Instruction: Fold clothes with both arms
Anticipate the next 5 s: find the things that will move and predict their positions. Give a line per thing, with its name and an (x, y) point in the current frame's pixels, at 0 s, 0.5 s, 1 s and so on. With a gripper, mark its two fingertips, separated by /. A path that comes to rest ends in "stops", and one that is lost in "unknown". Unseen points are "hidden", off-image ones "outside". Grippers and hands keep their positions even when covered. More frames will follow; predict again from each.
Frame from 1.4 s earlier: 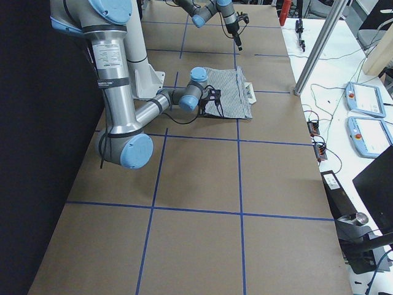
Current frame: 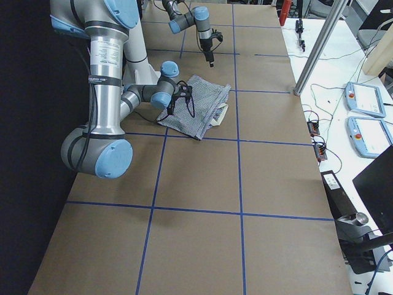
striped shirt: (195, 107) (195, 107) (195, 107) (195, 107) (195, 107) (196, 106) (200, 102) (208, 98) (216, 94) (223, 90) (223, 90)
robot's left gripper: (209, 62)/(212, 68) (195, 73)/(201, 79) (195, 74)/(200, 80) (193, 75)/(198, 80) (193, 78)/(195, 80) (194, 76)/(194, 76) (208, 69)/(208, 69) (233, 68)/(233, 69) (252, 73)/(252, 73) (259, 70)/(259, 72) (252, 65)/(252, 71)
robot's right gripper: (175, 101)/(172, 114) (190, 90)/(187, 104) (192, 89)/(189, 103) (192, 89)/(189, 103) (192, 89)/(189, 103) (192, 89)/(189, 103) (192, 89)/(189, 103) (194, 89)/(191, 103) (196, 89)/(193, 103) (199, 91)/(196, 105) (206, 97)/(205, 109)

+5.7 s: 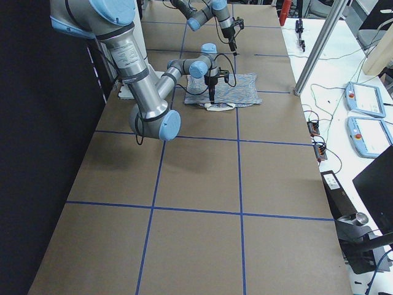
robot's left gripper: (235, 50)/(235, 56) (230, 46)/(230, 52) (230, 46)/(229, 52) (230, 47)/(229, 52) stops
robot's right gripper: (212, 96)/(212, 104) (204, 96)/(204, 104) (201, 97)/(202, 105) (201, 101)/(202, 108) (203, 104)/(204, 110) (203, 109)/(205, 115) (209, 100)/(211, 106) (210, 101)/(213, 107) (209, 101)/(211, 107) (206, 101)/(209, 107) (205, 102)/(208, 108)

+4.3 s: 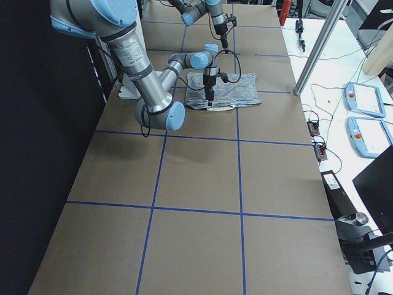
robot's left gripper: (227, 49)/(227, 54) (227, 49)/(227, 54) (227, 49)/(227, 54) (227, 50)/(227, 55) (227, 50)/(227, 55) (229, 45)/(228, 51) (230, 42)/(229, 48) (230, 42)/(228, 49) (229, 43)/(228, 49) (210, 56)/(214, 61) (191, 67)/(197, 73)
robot's right gripper: (207, 101)/(210, 106) (205, 101)/(208, 107) (206, 104)/(209, 110) (207, 111)/(210, 116) (215, 103)/(217, 110) (229, 97)/(232, 104) (235, 98)/(239, 105) (243, 107)/(248, 114) (248, 108)/(253, 116) (239, 96)/(241, 107) (234, 94)/(235, 106)

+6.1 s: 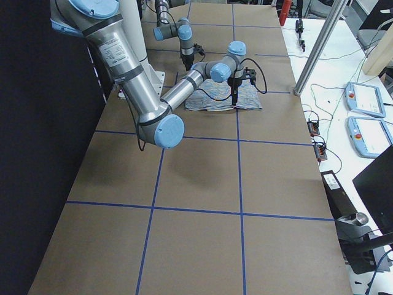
robot's right gripper: (233, 93)/(234, 105) (233, 93)/(233, 105) (232, 93)/(232, 105) (219, 88)/(216, 99) (201, 87)/(193, 96) (196, 89)/(186, 96) (195, 92)/(185, 99) (192, 95)/(182, 102) (191, 96)/(183, 101) (191, 96)/(185, 100) (189, 96)/(188, 97)

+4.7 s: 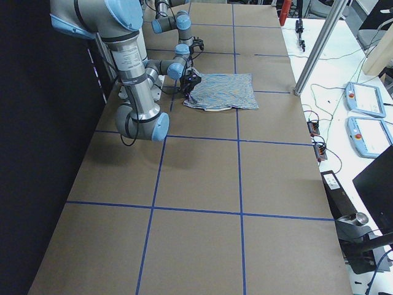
striped shirt: (220, 91) (220, 90) (216, 89) (213, 87) (219, 88) (222, 88) (225, 88) stops
robot's left gripper: (191, 71)/(191, 72) (190, 71)/(190, 72) (181, 69)/(181, 70) (180, 66)/(180, 66) (197, 62)/(197, 62) (209, 66)/(209, 66) (225, 65)/(226, 65) (242, 59)/(247, 62) (243, 50)/(248, 54) (244, 37)/(248, 41) (244, 36)/(247, 40)
robot's right gripper: (189, 97)/(187, 98) (189, 95)/(188, 95) (184, 90)/(183, 90) (183, 87)/(182, 88) (202, 83)/(201, 84) (218, 81)/(218, 82) (234, 85)/(233, 86) (254, 83)/(249, 92) (249, 81)/(245, 92) (235, 88)/(236, 95) (238, 95)/(242, 101)

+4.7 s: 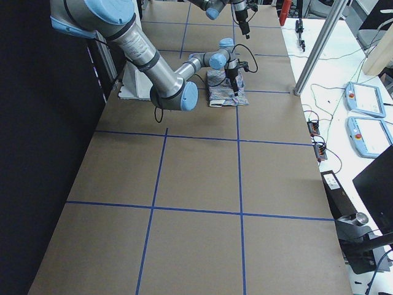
robot's left gripper: (244, 36)/(248, 40) (244, 36)/(247, 40) (245, 33)/(248, 37) (246, 10)/(247, 15) outside outside outside outside/(224, 2) stops
robot's right gripper: (234, 90)/(236, 96) (244, 102)/(249, 107) (260, 115)/(267, 122) (269, 142)/(278, 155) (248, 182)/(254, 203) (238, 186)/(243, 208) (234, 189)/(238, 211) (233, 188)/(234, 210) (237, 182)/(238, 204) stops

